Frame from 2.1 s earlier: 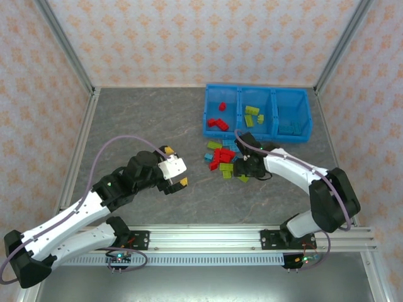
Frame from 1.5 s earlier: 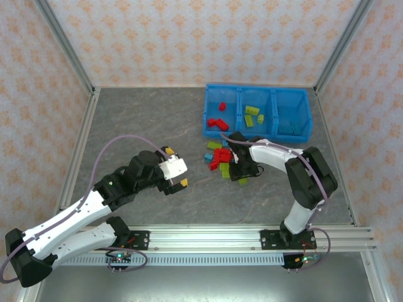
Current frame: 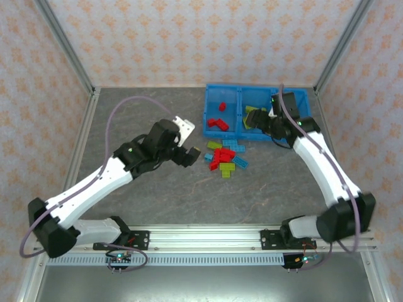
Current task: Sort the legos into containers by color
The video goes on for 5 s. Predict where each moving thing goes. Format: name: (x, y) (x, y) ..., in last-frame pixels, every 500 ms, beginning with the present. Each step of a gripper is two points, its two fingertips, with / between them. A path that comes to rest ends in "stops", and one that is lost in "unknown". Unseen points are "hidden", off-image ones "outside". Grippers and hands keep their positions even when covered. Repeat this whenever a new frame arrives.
small red brick: (213, 165) hidden hidden hidden hidden hidden (227, 110) stops
robot's left gripper: (176, 135)/(196, 150) (200, 161)/(212, 169) (211, 165)/(218, 170) (209, 166)/(212, 169) (219, 107)/(223, 108) (211, 107)/(224, 111) (185, 134)/(198, 147) (175, 163)/(182, 189) (174, 162)/(181, 188) (174, 160)/(182, 185) (174, 159)/(182, 184)
robot's right gripper: (251, 121)/(267, 127) (244, 159)/(263, 166) (244, 159)/(264, 167) (244, 162)/(264, 171) (245, 158)/(264, 167) (244, 160)/(263, 169) (223, 177)/(242, 180) (219, 173)/(231, 174) (233, 157)/(239, 159) (278, 115)/(283, 118) (256, 100)/(266, 106)

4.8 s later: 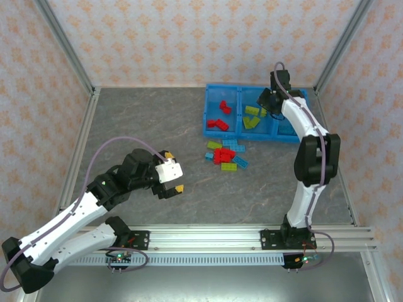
long blue brick: (240, 162) (240, 162) (240, 162) (240, 163) (244, 167) hidden hidden hidden hidden (289, 108) (289, 108)
robot's left gripper: (174, 160)/(182, 184) (175, 161)/(183, 185) (179, 163)/(186, 188) (179, 163)/(186, 187) (179, 162)/(186, 187) (179, 162)/(186, 187) (175, 159)/(184, 184) (171, 148)/(187, 168) (198, 161)/(217, 159) (220, 170)/(236, 163) (221, 171)/(227, 168)
robot's right gripper: (262, 101)/(268, 105) (252, 115)/(265, 121) (239, 162)/(255, 164) (231, 161)/(248, 163) (238, 162)/(246, 163) (264, 148)/(270, 151) (289, 109)/(296, 114) (285, 128)/(298, 137) (253, 157)/(268, 166) (256, 157)/(273, 166) (257, 160)/(274, 169)

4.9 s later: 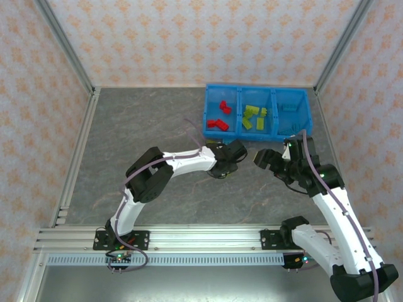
long green brick: (226, 170) (221, 176) hidden hidden (259, 131) stops
robot's left gripper: (220, 171)/(229, 167) (218, 174)/(225, 172) (254, 116)/(261, 116) (246, 105)/(259, 109) (216, 97)/(228, 102) (167, 144)/(178, 154) (161, 152)/(172, 165) (160, 151)/(173, 166) (159, 149)/(175, 169) stops
robot's right gripper: (258, 159)/(274, 169) (256, 163)/(272, 173) (266, 157)/(281, 168) (268, 158)/(284, 169) (260, 158)/(276, 168) (218, 154)/(231, 157) (210, 148)/(220, 149) (211, 150)/(218, 151) (212, 149)/(215, 149) (221, 102)/(224, 103) (220, 97)/(230, 98)

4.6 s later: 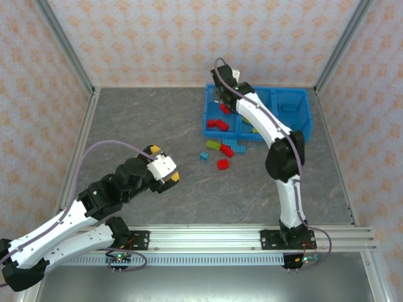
square red brick: (222, 164) hidden hidden hidden (227, 148) (223, 123) (222, 114) (222, 115) stops
small blue brick: (204, 155) (204, 155) (204, 155) (204, 155) (204, 155) (204, 155) hidden hidden hidden hidden (218, 136)
robot's left gripper: (160, 150)/(176, 171) (159, 150)/(175, 171) (170, 159)/(182, 185) (173, 161)/(183, 187) (174, 161)/(183, 187) (171, 159)/(181, 185) (178, 152)/(193, 173) (196, 150)/(212, 159) (202, 154)/(211, 159) (202, 155)/(208, 158) (219, 133)/(222, 141)
robot's right gripper: (223, 94)/(225, 95) (221, 103)/(232, 104) (218, 155)/(238, 154) (217, 168)/(225, 166) (220, 136)/(228, 136) (216, 99)/(227, 99) (224, 109)/(242, 111) (253, 145)/(276, 149) (257, 154)/(280, 160) (251, 148)/(275, 154) (235, 127)/(249, 140)

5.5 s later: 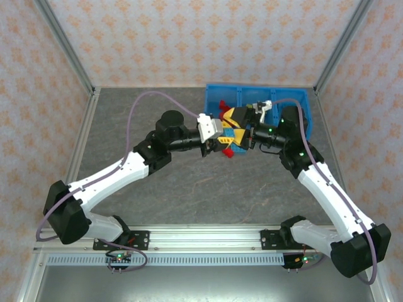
small blue brick: (229, 133) hidden hidden hidden hidden hidden hidden (282, 123) stops
long red brick: (227, 150) (227, 150) (227, 150) (227, 150) (227, 150) (227, 150) (227, 150) (227, 152) (227, 156) (228, 159) (227, 149)
robot's left gripper: (231, 129)/(233, 137) (233, 112)/(236, 120) (226, 102)/(236, 128) (232, 144)/(227, 173) (202, 122)/(219, 142) (178, 131)/(201, 140) (171, 150)/(185, 173) (173, 153)/(185, 177) stops
robot's right gripper: (225, 116)/(226, 131) (227, 118)/(227, 124) (229, 125)/(229, 128) (244, 118)/(245, 121) (288, 111)/(290, 114) (287, 107)/(298, 120) (238, 142)/(256, 149) (222, 148)/(237, 148) (223, 150)/(229, 150) (223, 156)/(230, 155) (224, 129)/(227, 129)

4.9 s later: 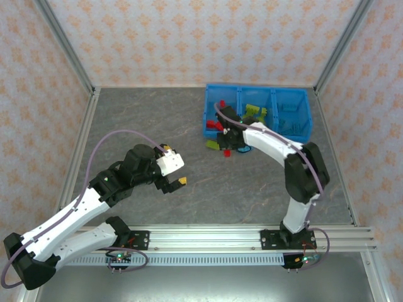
long red brick: (227, 149) hidden (217, 111) (217, 111) (217, 111) (217, 111) (217, 111) (217, 111) (217, 111) hidden (217, 111)
long green brick: (213, 145) (213, 145) (213, 145) (213, 145) hidden hidden hidden hidden hidden (249, 125) hidden
robot's left gripper: (173, 153)/(185, 177) (172, 153)/(184, 177) (171, 145)/(190, 162) (191, 144)/(212, 144) (204, 143)/(223, 149) (207, 144)/(221, 149) (207, 148)/(219, 153) (238, 112)/(251, 118) (246, 105)/(262, 113) (213, 106)/(233, 118) (169, 140)/(185, 164)
robot's right gripper: (224, 145)/(228, 145) (216, 93)/(225, 93) (226, 100)/(239, 100) (251, 134)/(275, 138) (253, 137)/(277, 140) (253, 137)/(277, 141) (253, 138)/(277, 142) (268, 135)/(292, 144) (274, 137)/(299, 148) (257, 146)/(281, 152) (239, 151)/(259, 148)

